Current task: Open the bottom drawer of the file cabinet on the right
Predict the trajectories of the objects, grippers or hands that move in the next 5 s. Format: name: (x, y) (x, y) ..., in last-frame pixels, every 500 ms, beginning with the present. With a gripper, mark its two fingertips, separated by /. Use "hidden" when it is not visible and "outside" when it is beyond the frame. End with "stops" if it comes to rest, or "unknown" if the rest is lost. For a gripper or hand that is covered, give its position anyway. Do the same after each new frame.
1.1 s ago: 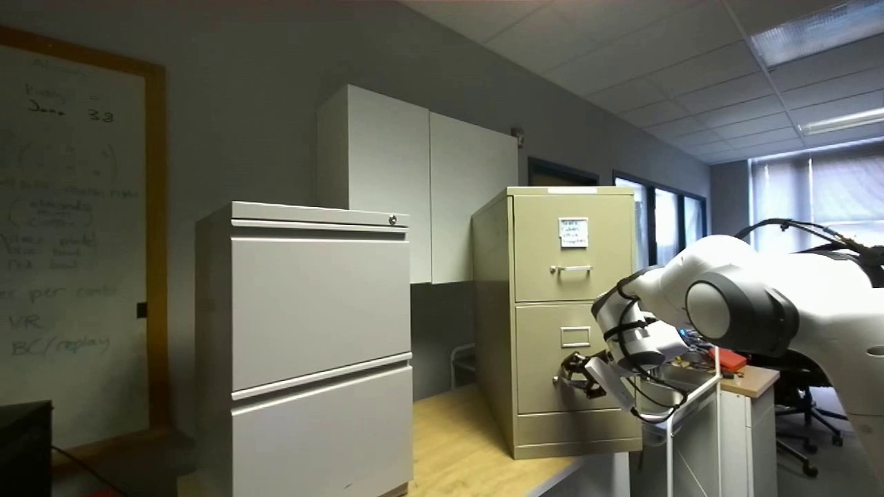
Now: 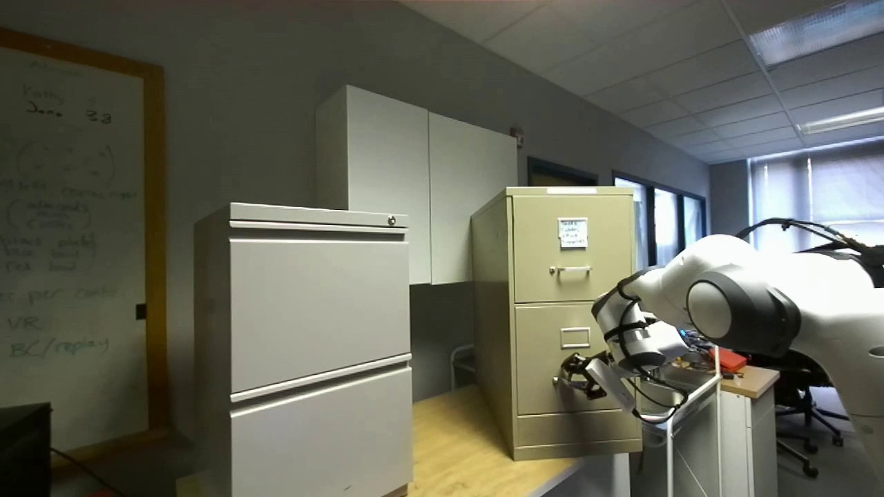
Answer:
beige file cabinet drawer: (568, 359) (568, 359) (569, 360) (577, 367) (589, 377) (606, 391) (614, 397) (622, 403) stops
gripper: (567, 386)/(565, 384) (567, 387)/(565, 384) (568, 388)/(566, 385) (578, 397)/(576, 394) (594, 413)/(592, 410) (615, 434)/(613, 431) (636, 452)/(633, 449) (635, 451)/(632, 447) (649, 468)/(628, 447) (664, 473)/(630, 444) (667, 468)/(629, 443)

